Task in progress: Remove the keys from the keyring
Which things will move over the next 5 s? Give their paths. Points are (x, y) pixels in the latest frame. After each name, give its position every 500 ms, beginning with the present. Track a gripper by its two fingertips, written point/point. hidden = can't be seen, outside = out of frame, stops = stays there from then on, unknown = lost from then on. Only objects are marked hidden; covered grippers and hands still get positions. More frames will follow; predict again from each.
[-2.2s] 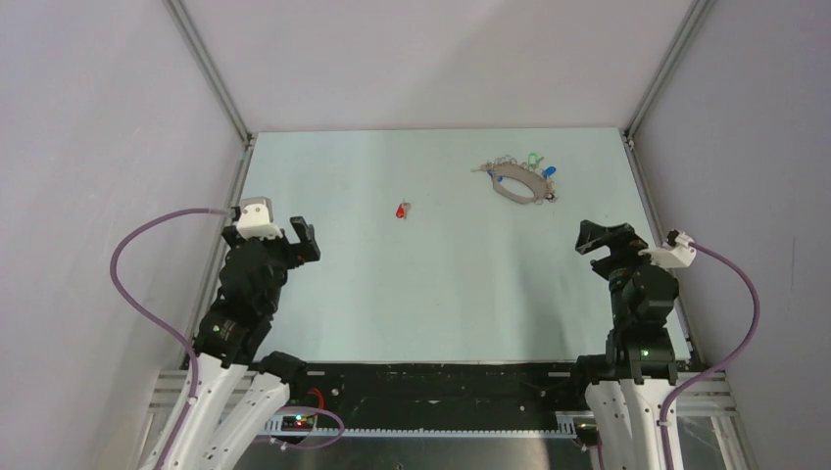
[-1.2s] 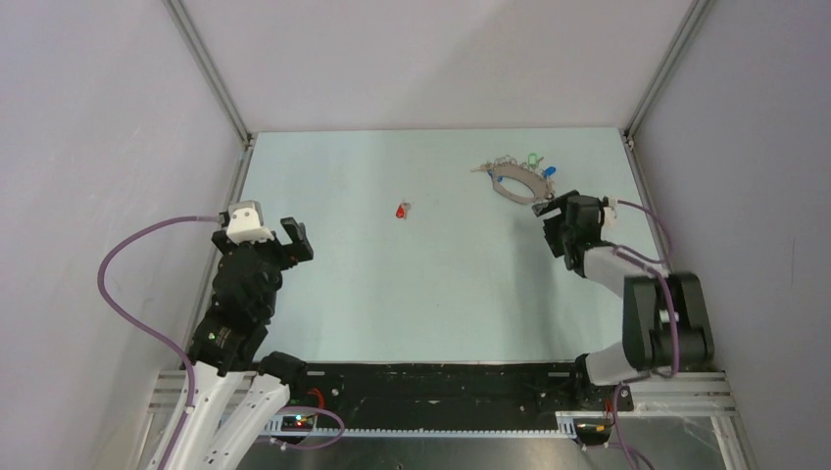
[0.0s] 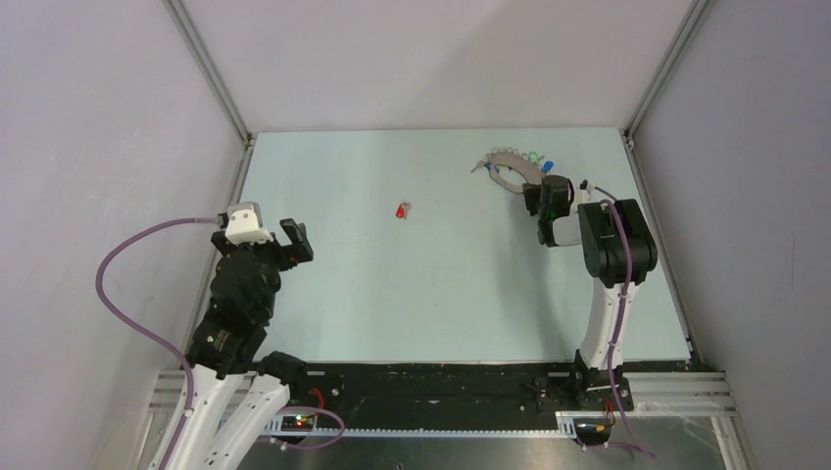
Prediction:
large metal keyring plate with tagged keys: (515, 173) (515, 173) (513, 183) (511, 217) (510, 240) (510, 240) (503, 239) (496, 238) (496, 238) (486, 242) (465, 253)
robot's left gripper: (259, 232)/(301, 224) (259, 232)/(302, 224) (259, 232)/(302, 224) (260, 232)/(303, 224) (302, 230)/(341, 231) (405, 246)/(436, 249) (455, 242)/(474, 242) (443, 240)/(464, 244) (412, 230)/(443, 237) (383, 237)/(415, 240) (405, 239)/(434, 255)
robot's right gripper: (526, 185)/(526, 185) (530, 159)/(530, 159) (519, 181)/(519, 181) (507, 259)/(507, 259) (550, 212)/(573, 236) (530, 239)/(557, 255) (505, 253)/(518, 259) (502, 244)/(522, 252) (510, 250)/(528, 259) (511, 252)/(511, 252) (494, 240)/(494, 240)

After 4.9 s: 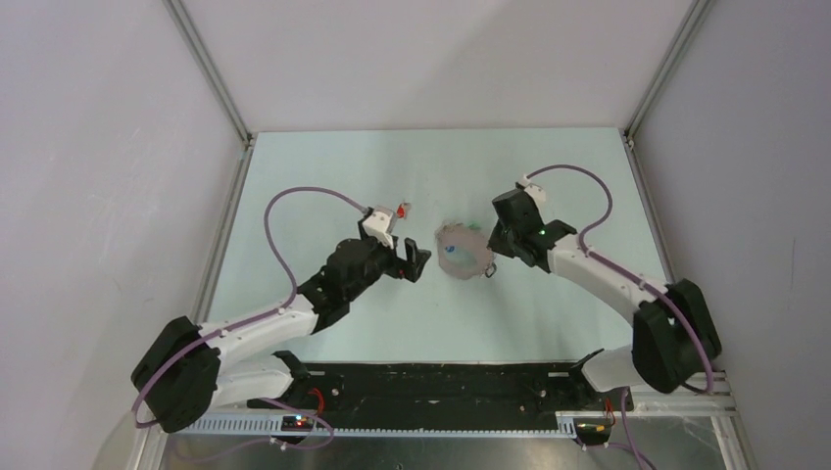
large metal keyring plate with tagged keys: (465, 251) (468, 262) (472, 258) (467, 263) (461, 269) (458, 277) (456, 271) (450, 258) (442, 259) (436, 261) (435, 264)
robot's left gripper: (399, 238)/(429, 252) (421, 260)/(444, 287) (420, 247)/(447, 276) (436, 245)/(456, 273) (450, 257)/(456, 267) (453, 274)/(453, 274) (448, 268)/(448, 268) (447, 247)/(447, 247) (434, 243)/(434, 243) (433, 248)/(433, 248) (433, 250)/(434, 251)
robot's right gripper: (494, 243)/(494, 243) (489, 238)/(489, 238) (485, 235)/(485, 235) (475, 239)/(475, 239) (459, 248)/(459, 248) (466, 244)/(487, 236) (488, 266)/(508, 252) (489, 255)/(509, 241) (485, 245)/(498, 234) (465, 252)/(472, 243) (460, 252)/(461, 250)

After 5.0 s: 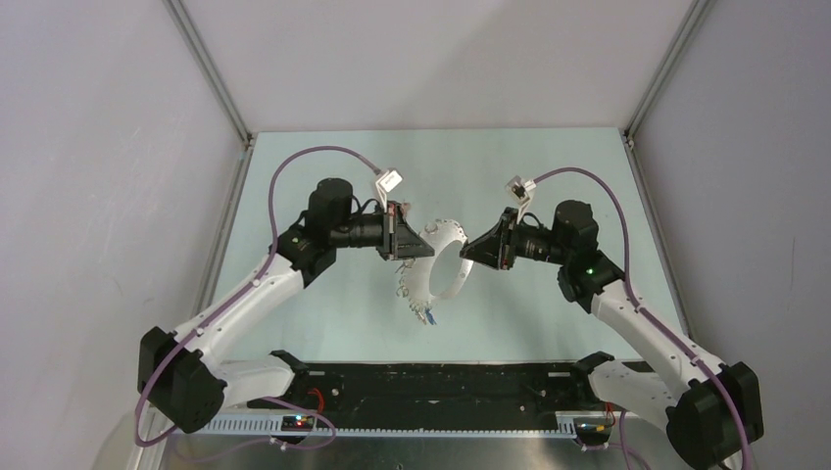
large metal keyring plate with tagged keys: (435, 264) (441, 250) (463, 233) (463, 229) (460, 227) (454, 224) (433, 224) (417, 242) (414, 227) (414, 222) (423, 231)
robot's left gripper: (433, 251)/(434, 251) (377, 215)/(407, 227) (392, 228)/(423, 258) (426, 228)/(445, 266) (445, 233)/(453, 251) (442, 235)/(442, 235) (420, 239)/(420, 239) (408, 256)/(408, 256) (403, 232)/(403, 232) stops
robot's right gripper: (460, 252)/(461, 250) (463, 244)/(463, 244) (485, 230)/(485, 230) (487, 225)/(487, 225) (485, 226)/(485, 226) (487, 209)/(494, 242) (494, 231)/(522, 221) (485, 228)/(508, 202) (472, 237)/(482, 207) (475, 218)/(483, 193) (470, 228)/(476, 202)

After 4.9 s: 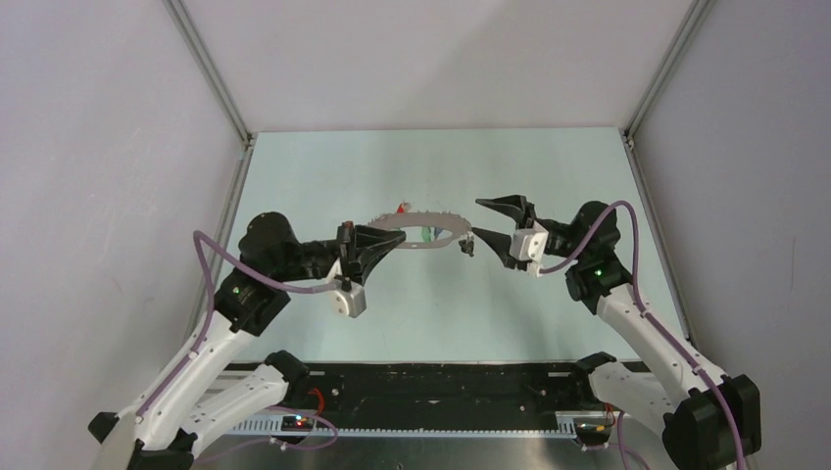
large metal keyring plate with tagged keys: (422, 230) (432, 238) (435, 236) (437, 206) (446, 180) (441, 180) (436, 186) (428, 220) (420, 252) (414, 259) (421, 268)
robot's left gripper: (406, 236)/(406, 236) (415, 242)/(415, 242) (416, 227)/(416, 237) (386, 204)/(399, 227) (439, 206)/(453, 227) (456, 208)/(467, 232) (468, 216)/(471, 224) (462, 211)/(462, 211) (415, 220)/(415, 220) (405, 242)/(405, 242) (412, 241)/(412, 241)
robot's right gripper: (470, 226)/(476, 201) (465, 237)/(468, 212) (455, 232)/(455, 232) (463, 202)/(463, 202) (468, 192)/(468, 192) (462, 190)/(462, 190) (460, 192)/(460, 192) (467, 197)/(473, 185) (460, 247)/(477, 218) (451, 254)/(459, 229) (438, 262)/(441, 246)

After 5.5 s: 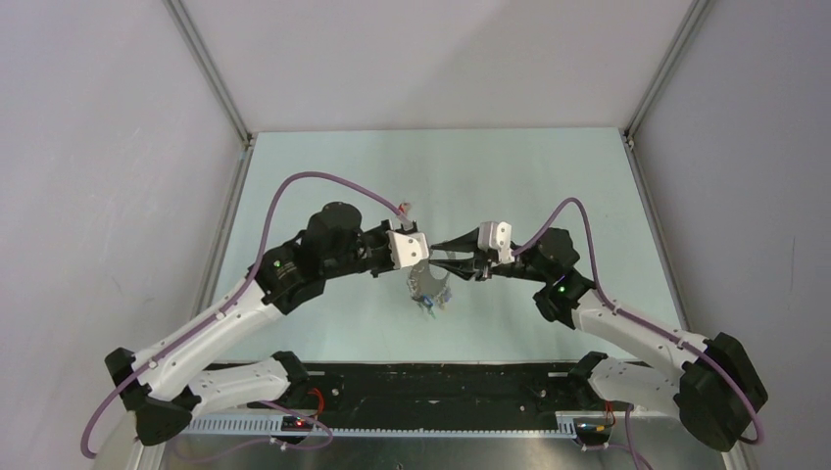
large metal keyring plate with tagged keys: (428, 278) (419, 273) (418, 278) (437, 269) (422, 278) (422, 285) (431, 277) (420, 271) (409, 267) (399, 264) (418, 283)
robot's left gripper: (416, 245)/(416, 245) (416, 249)/(416, 249) (415, 248)/(415, 248) (416, 243)/(416, 243) (418, 245)/(418, 245) (414, 247)/(414, 247) (410, 244)/(410, 244) (398, 232)/(398, 232) (389, 231)/(389, 231) (398, 247)/(398, 247) (418, 265)/(418, 265)
robot's right gripper: (429, 259)/(430, 247) (423, 254)/(425, 246) (423, 252)/(423, 252) (435, 247)/(435, 247) (431, 261)/(431, 261) (418, 259)/(418, 259) (425, 261)/(427, 244) (448, 260)/(452, 240) (442, 260)/(446, 241) (432, 261)/(435, 247) (418, 247)/(420, 242)

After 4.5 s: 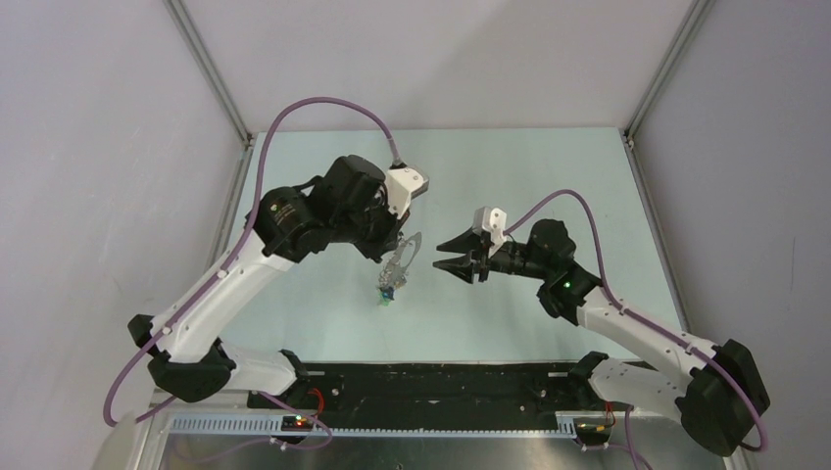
large metal keyring plate with tagged keys: (399, 264) (418, 283) (414, 281) (420, 278) (425, 277) (427, 280) (429, 282) (427, 279) (419, 274) (432, 286) (433, 285)
robot's left gripper: (396, 245)/(396, 245) (417, 264)/(417, 264) (419, 261)/(419, 261) (427, 258)/(427, 258) (431, 257)/(431, 257) (431, 258)/(431, 258) (428, 260)/(428, 260) (428, 266)/(428, 266) (420, 260)/(420, 260) stops
robot's right gripper: (433, 261)/(436, 247) (420, 247)/(421, 242) (432, 241)/(434, 234) (440, 262)/(442, 245) (427, 263)/(428, 248) (428, 263)/(430, 251) (433, 256)/(433, 256) (438, 260)/(438, 258) (437, 267)/(439, 254) (432, 267)/(433, 254) (426, 266)/(427, 256)

